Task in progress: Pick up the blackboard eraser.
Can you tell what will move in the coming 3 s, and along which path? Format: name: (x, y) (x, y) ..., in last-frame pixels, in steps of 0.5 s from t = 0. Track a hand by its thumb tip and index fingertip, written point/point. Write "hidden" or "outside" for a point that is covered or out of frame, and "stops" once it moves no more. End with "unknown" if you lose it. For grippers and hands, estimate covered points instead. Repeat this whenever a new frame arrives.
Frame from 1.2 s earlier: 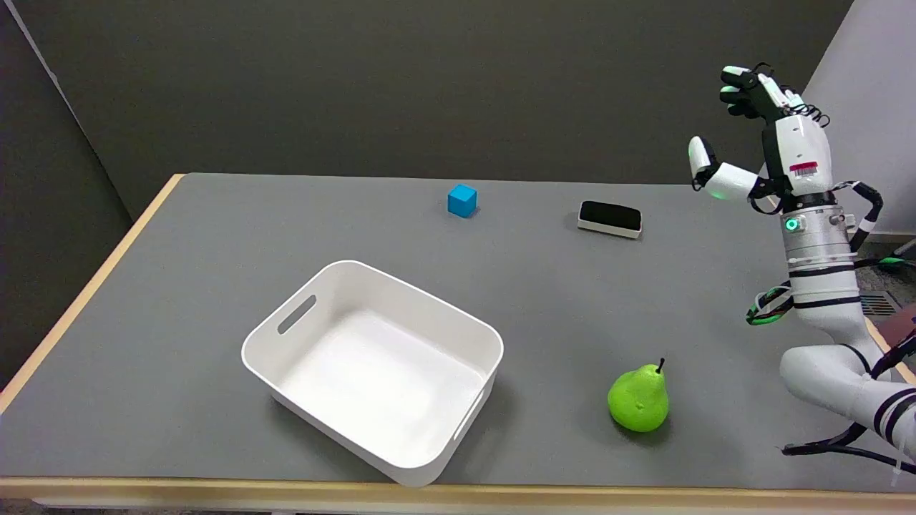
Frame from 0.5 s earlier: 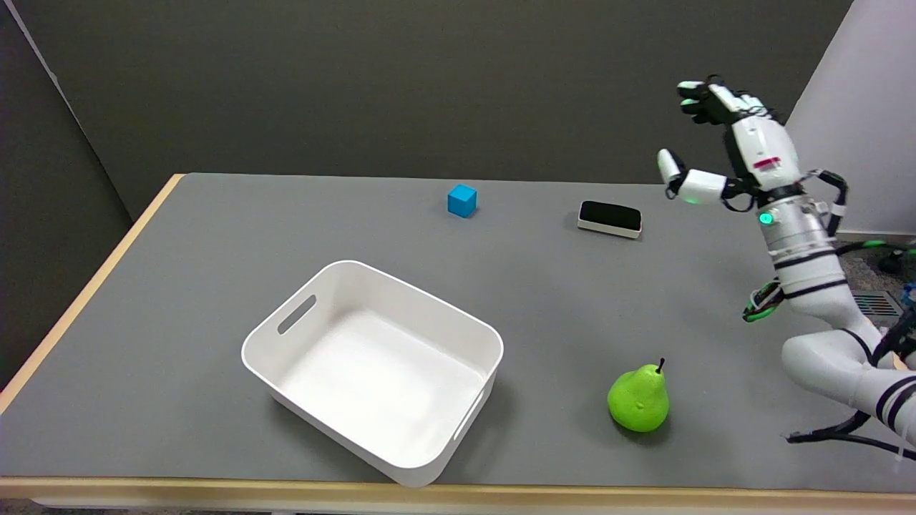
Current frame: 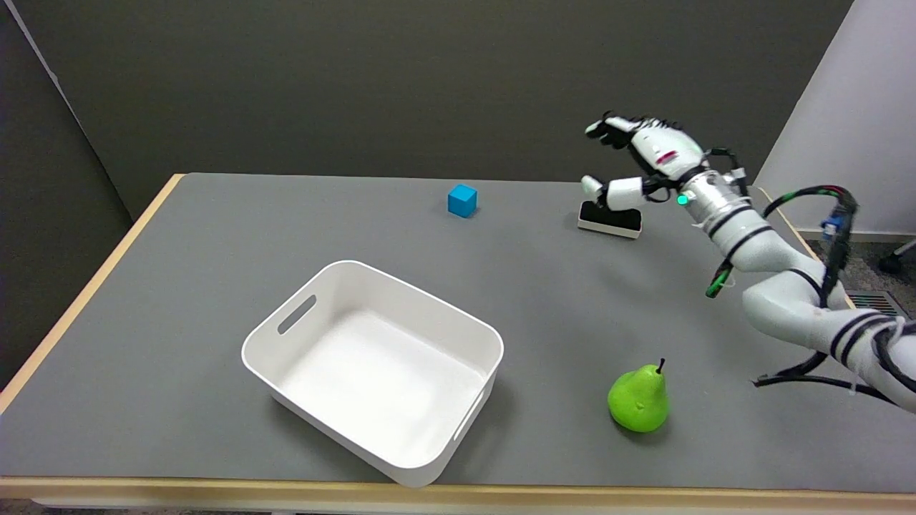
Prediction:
black and white blackboard eraser: (610, 219) (610, 219) (610, 218) (610, 218) (603, 206) (595, 191) (586, 176)
white five-fingered robot hand: (585, 180)/(587, 133) (581, 216)/(584, 179) (584, 223)/(589, 190) (587, 228)/(594, 198) (585, 219)/(594, 188) (581, 207)/(593, 171) (576, 194)/(591, 155)

